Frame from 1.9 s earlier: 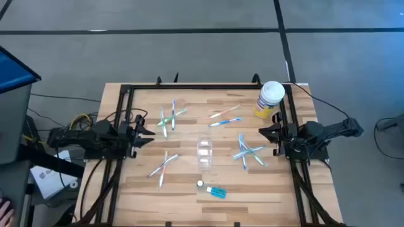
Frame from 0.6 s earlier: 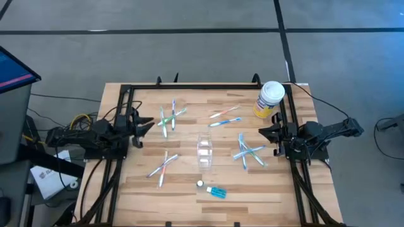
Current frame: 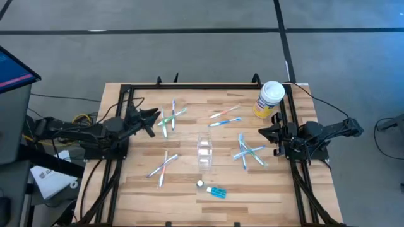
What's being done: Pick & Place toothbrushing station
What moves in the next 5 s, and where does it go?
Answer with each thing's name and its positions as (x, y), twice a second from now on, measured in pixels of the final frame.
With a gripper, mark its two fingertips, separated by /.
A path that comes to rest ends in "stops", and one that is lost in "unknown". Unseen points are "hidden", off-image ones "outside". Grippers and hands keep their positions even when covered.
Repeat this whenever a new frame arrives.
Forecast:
light green and white toothbrush: (164, 122) (164, 122) (164, 122) (164, 122) (163, 122) (163, 123) (164, 121) (164, 119) (167, 119) (170, 124) (178, 124)
robot's left gripper: (159, 109)/(161, 112) (163, 114)/(166, 116) (165, 128)/(167, 128) (162, 131)/(164, 131) (162, 134)/(165, 135) (164, 133)/(167, 134) (166, 130)/(169, 130) (166, 127)/(168, 127) (171, 126)/(171, 126) (173, 133)/(173, 133) (177, 134)/(177, 134)

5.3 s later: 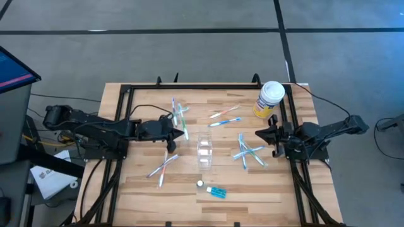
light green and white toothbrush: (184, 122) (186, 127) (197, 134) (206, 140) (208, 143) (208, 143) (208, 143) (208, 143) (209, 143) (209, 141) (209, 135)
robot's left gripper: (183, 133)/(183, 133) (186, 138)/(186, 138) (197, 145)/(197, 145) (205, 150)/(205, 150) (206, 151)/(206, 151) (206, 151)/(206, 151) (206, 152)/(206, 152) (206, 152)/(206, 152) (206, 152)/(206, 152) (206, 148)/(206, 148) (206, 146)/(206, 146)
robot's right gripper: (255, 133)/(255, 132) (246, 132)/(246, 131) (231, 135)/(231, 135) (222, 137)/(222, 136) (220, 138)/(219, 132) (211, 140)/(210, 132) (205, 140)/(203, 132) (204, 139)/(203, 133) (204, 139)/(204, 138) (204, 137)/(204, 137) (204, 128)/(204, 128)

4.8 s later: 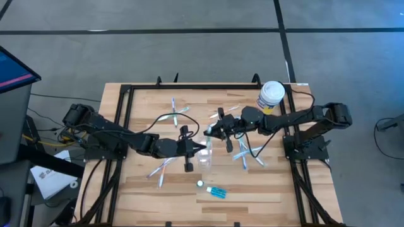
light green and white toothbrush: (209, 138) (209, 131) (207, 128) (207, 129) (207, 130) stops
robot's left gripper: (206, 146)/(206, 146) (206, 146)/(206, 146) (206, 146)/(206, 146) (206, 146)/(206, 146) (206, 146)/(206, 146) (206, 146)/(206, 146) (206, 146)/(206, 146) (201, 135)/(201, 135) (191, 122)/(191, 122) (177, 120)/(177, 120) (168, 117)/(169, 118)
robot's right gripper: (204, 132)/(204, 132) (204, 122)/(204, 122) (203, 121)/(203, 120) (203, 121)/(203, 120) (204, 124)/(204, 120) (205, 123)/(205, 117) (207, 120)/(207, 113) (213, 121)/(213, 113) (215, 128)/(214, 121) (215, 131)/(214, 124) (215, 132)/(214, 125)

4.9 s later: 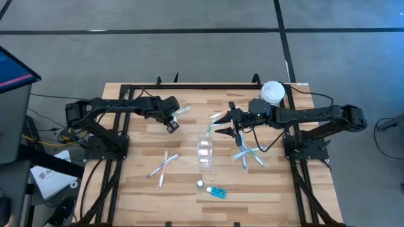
green and white toothbrush: (174, 114) (174, 114) (174, 114) (173, 114) (172, 112) (175, 109) (180, 105) (187, 109) (197, 118) (206, 127) (209, 129)
robot's left gripper: (169, 119)/(169, 119) (165, 114)/(168, 117) (159, 118)/(162, 121) (159, 119)/(161, 122) (160, 120)/(160, 120) (163, 115)/(163, 116) (170, 112)/(170, 113) (178, 121)/(179, 122) (188, 130)/(189, 132) (198, 137)/(198, 139) (202, 139)/(202, 141)

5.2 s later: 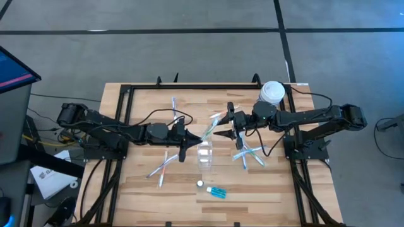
green and white toothbrush: (210, 129) (212, 131) (213, 132) (213, 133) (213, 133) (213, 139) (213, 148) (208, 156) (208, 157) (208, 158) (209, 160)
robot's right gripper: (213, 133)/(212, 126) (213, 134)/(211, 127) (213, 134)/(212, 130) (212, 132)/(212, 131) (212, 132)/(212, 132) (213, 138)/(213, 137) (216, 153)/(215, 152) (208, 157)/(207, 157) (208, 160)/(207, 157) (209, 162)/(208, 159) (210, 166)/(209, 162)

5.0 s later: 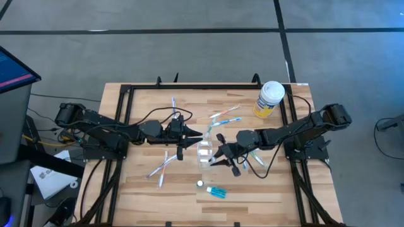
robot's right gripper: (210, 166)/(209, 162) (211, 167)/(208, 158) (218, 162)/(215, 152) (233, 161)/(231, 153) (241, 161)/(240, 155) (244, 160)/(243, 155) (243, 158)/(243, 154) (241, 157)/(240, 152) (239, 154)/(239, 149) stops

